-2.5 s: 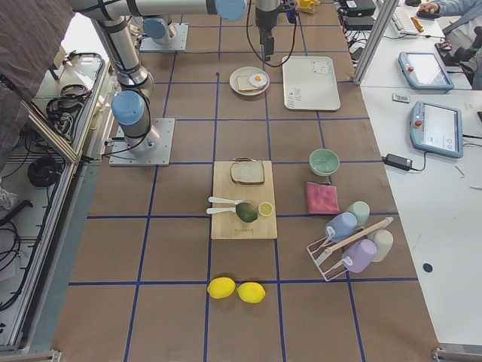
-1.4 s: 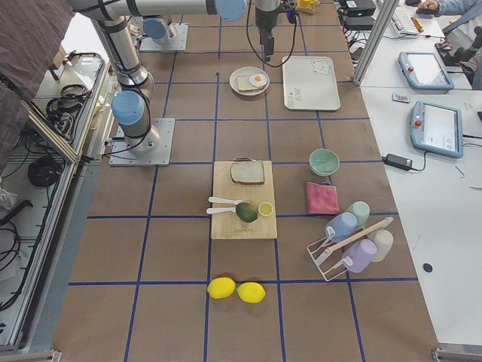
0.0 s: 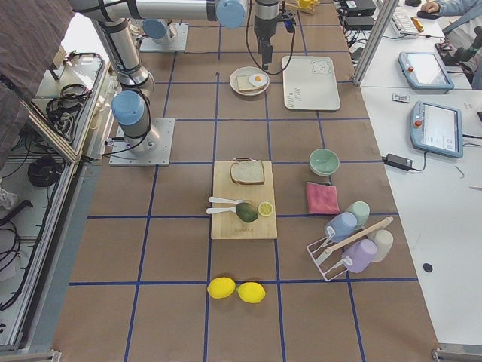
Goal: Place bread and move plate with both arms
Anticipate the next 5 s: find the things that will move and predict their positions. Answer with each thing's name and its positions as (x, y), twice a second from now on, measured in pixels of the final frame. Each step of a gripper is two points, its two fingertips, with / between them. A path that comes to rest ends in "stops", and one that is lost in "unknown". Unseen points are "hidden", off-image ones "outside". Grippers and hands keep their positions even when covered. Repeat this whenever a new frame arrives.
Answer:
bread slice with brown crust: (247, 173) (247, 173) (247, 173) (247, 173) (247, 173) (247, 173) (247, 173) (247, 173) (247, 173) (249, 163) (254, 134)
robot's left gripper: outside outside outside outside/(258, 9) (260, 13)/(259, 23) (256, 5)/(256, 15) outside/(254, 7) outside/(254, 5) stops
robot's right gripper: (261, 55)/(265, 70) (261, 56)/(265, 71) (260, 73)/(263, 88) (255, 124)/(256, 139) (247, 148)/(247, 158) (247, 159)/(247, 165) (247, 161)/(247, 167) (246, 163)/(246, 167) (245, 166)/(245, 167) (246, 160)/(246, 161) (251, 133)/(252, 134)

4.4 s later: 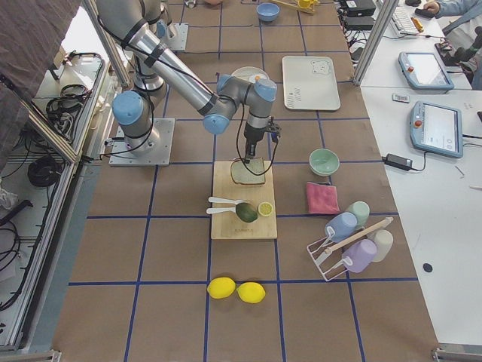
bread slice with brown crust: (248, 171) (253, 142) (256, 116) (254, 98) (253, 80) stops
robot's left gripper: outside/(254, 3) outside/(254, 3) outside/(254, 3) outside/(253, 4) outside/(253, 3) outside/(253, 3) outside/(254, 4) outside/(254, 3) (255, 1)/(257, 12) (256, 31)/(259, 40) (252, 53)/(253, 60)
robot's right gripper: (246, 163)/(246, 164) (249, 144)/(249, 145) (253, 100)/(253, 100) (249, 70)/(249, 70) (251, 68)/(251, 69) (250, 70)/(250, 71) (250, 70)/(250, 71) (254, 64)/(254, 71) (267, 59)/(268, 71) (260, 47)/(264, 61) (258, 38)/(262, 52)

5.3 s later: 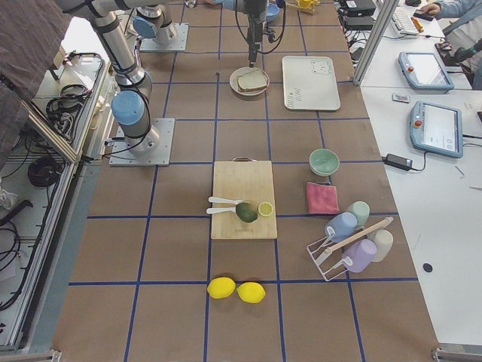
bread slice with brown crust: (252, 80) (253, 80) (254, 80) (261, 77) (273, 71) (286, 65) (301, 69) (310, 77) (313, 83) stops
round white plate: (249, 81) (250, 81) (251, 81) (257, 78) (269, 71) (281, 65) (297, 68) (306, 77) (309, 84) stops
pale bread slice: (248, 83) (249, 83) (250, 84) (257, 81) (269, 75) (281, 68) (296, 72) (305, 80) (307, 86) stops
robot's left gripper: (250, 60)/(251, 67) (248, 66)/(249, 72) (248, 71)/(248, 72) (250, 67)/(250, 68) (257, 56)/(257, 56) (271, 50)/(271, 50) (294, 55)/(294, 55) (303, 64)/(303, 65) (305, 67)/(306, 68) (304, 50)/(306, 56) (288, 15)/(290, 24)
robot's right gripper: (253, 34)/(257, 49) (257, 34)/(261, 49) (258, 33)/(263, 47) (257, 30)/(262, 45) (257, 30)/(262, 46) (258, 30)/(263, 46) (258, 31)/(263, 47) (259, 30)/(265, 46) stops

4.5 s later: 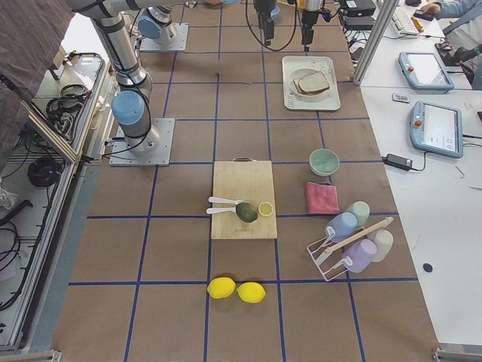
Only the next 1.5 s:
robot's left gripper: (304, 50)/(306, 56) (288, 15)/(290, 24) outside/(273, 2) outside

